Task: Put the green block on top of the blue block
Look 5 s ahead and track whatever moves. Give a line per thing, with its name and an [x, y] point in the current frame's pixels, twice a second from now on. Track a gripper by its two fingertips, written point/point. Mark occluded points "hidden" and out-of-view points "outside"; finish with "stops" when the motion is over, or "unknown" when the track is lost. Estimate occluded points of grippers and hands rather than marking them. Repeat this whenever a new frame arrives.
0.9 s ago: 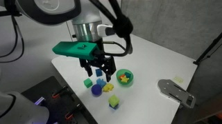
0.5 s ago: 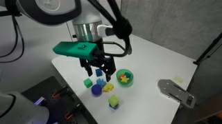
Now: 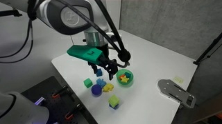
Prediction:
lime green block: [114, 101] [114, 101] [114, 101] [114, 101] [114, 101] hidden hidden hidden [109, 82] [108, 81] [105, 75]
gripper: [110, 80]/[97, 74] [113, 90]/[102, 82] [116, 100]/[106, 90] [116, 101]/[107, 90] [117, 101]/[109, 91] [119, 104]/[111, 94] [117, 104]/[112, 98] [117, 94]/[112, 90] [113, 82]/[107, 80] [112, 82]/[106, 80] [108, 75]/[102, 75]

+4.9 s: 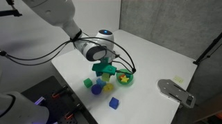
lime green block: [106, 77] [103, 68] [101, 66] [99, 66] [99, 67] stops
gripper: [109, 78]/[104, 77] [106, 68]/[100, 69] [104, 67]/[99, 68] [102, 66]/[96, 67] [102, 66]/[97, 68] [101, 68]/[96, 69] [103, 65]/[94, 68] [104, 58]/[95, 60] [105, 60]/[95, 60] [108, 66]/[98, 61] [111, 65]/[101, 58]

